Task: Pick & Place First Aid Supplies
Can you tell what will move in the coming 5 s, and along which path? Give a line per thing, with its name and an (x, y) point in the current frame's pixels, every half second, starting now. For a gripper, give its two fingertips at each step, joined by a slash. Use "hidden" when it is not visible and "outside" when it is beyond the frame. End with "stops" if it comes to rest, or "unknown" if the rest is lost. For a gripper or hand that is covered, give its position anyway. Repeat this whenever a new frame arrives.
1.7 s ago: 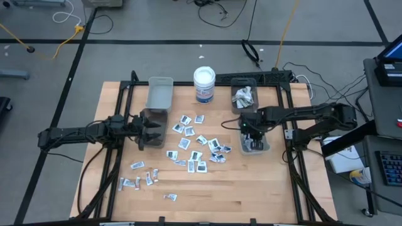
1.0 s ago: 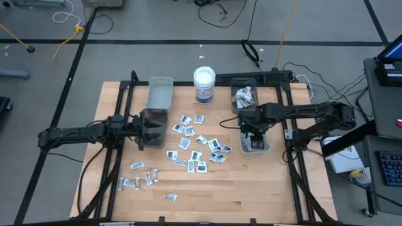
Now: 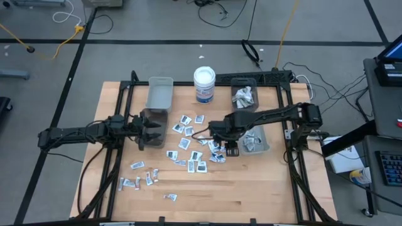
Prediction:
small blue-white packet: (225, 149) hidden hidden hidden hidden hidden hidden hidden (249, 145) hidden hidden
robot's right gripper: (228, 144)/(228, 137) (227, 151)/(227, 145) (227, 148)/(227, 147) (232, 144)/(232, 143) (241, 137)/(241, 136) (253, 132)/(253, 132) (253, 136)/(253, 135) (254, 140)/(254, 133) (249, 137)/(247, 129) (238, 138)/(236, 132) (224, 143)/(220, 136)

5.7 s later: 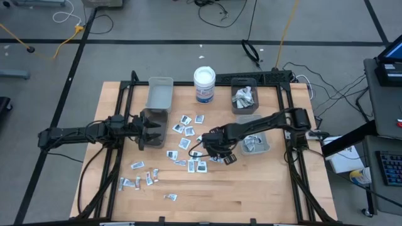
small blue-white packet: hidden hidden (218, 156) hidden hidden hidden hidden (248, 141) hidden hidden hidden
robot's right gripper: (221, 151)/(218, 145) (220, 149)/(219, 148) (222, 145)/(222, 145) (227, 137)/(227, 137) (240, 132)/(240, 132) (255, 129)/(255, 129) (256, 133)/(256, 132) (256, 132)/(255, 125) (253, 132)/(252, 123) (237, 144)/(236, 135) (225, 150)/(226, 141)

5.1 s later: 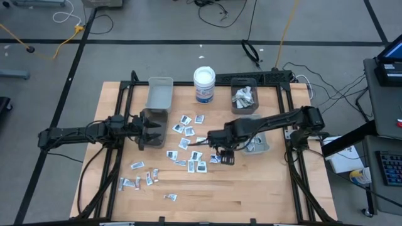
small blue-white packet: (220, 158) hidden hidden hidden hidden hidden (246, 134) (247, 135) (249, 136) stops
robot's right gripper: (224, 152)/(225, 143) (220, 159)/(220, 151) (219, 161)/(220, 153) (221, 161)/(221, 161) (227, 154)/(227, 154) (234, 146)/(234, 146) (246, 134)/(246, 134) (253, 129)/(253, 129) (250, 126)/(250, 125) (251, 132)/(250, 125) (251, 130)/(251, 122)

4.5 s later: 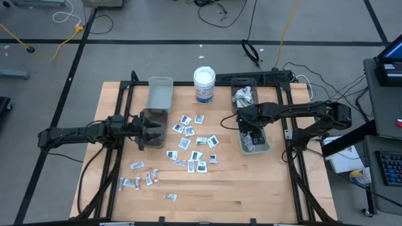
robot's right gripper: (251, 132)/(250, 125) (251, 130)/(251, 122) (244, 138)/(242, 130) (228, 148)/(226, 141) (217, 153)/(215, 145) (214, 160)/(212, 153) (212, 164)/(211, 158) (214, 161)/(214, 160) (220, 159)/(220, 159) (228, 151)/(228, 151) (239, 135)/(239, 135)

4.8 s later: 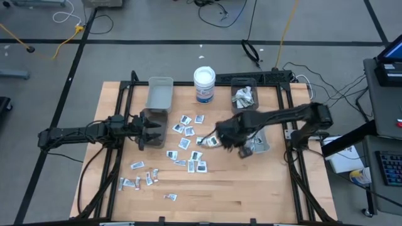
robot's right gripper: (233, 144)/(233, 144) (243, 125)/(243, 125) (246, 130)/(246, 130) (246, 124)/(247, 116) (239, 103)/(242, 94) (252, 98)/(258, 90) (258, 96)/(265, 90) (259, 101)/(265, 95) (261, 102)/(268, 96) stops

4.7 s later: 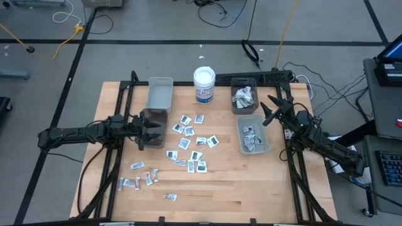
robot's left gripper: (161, 126)/(161, 135) (161, 126)/(161, 135) (161, 127)/(161, 135) (161, 123)/(163, 130) (168, 124)/(171, 132) (187, 128)/(188, 137) (199, 130)/(200, 139) (198, 135)/(198, 144) (199, 139)/(199, 148) (200, 142)/(200, 145) (197, 145)/(197, 145)

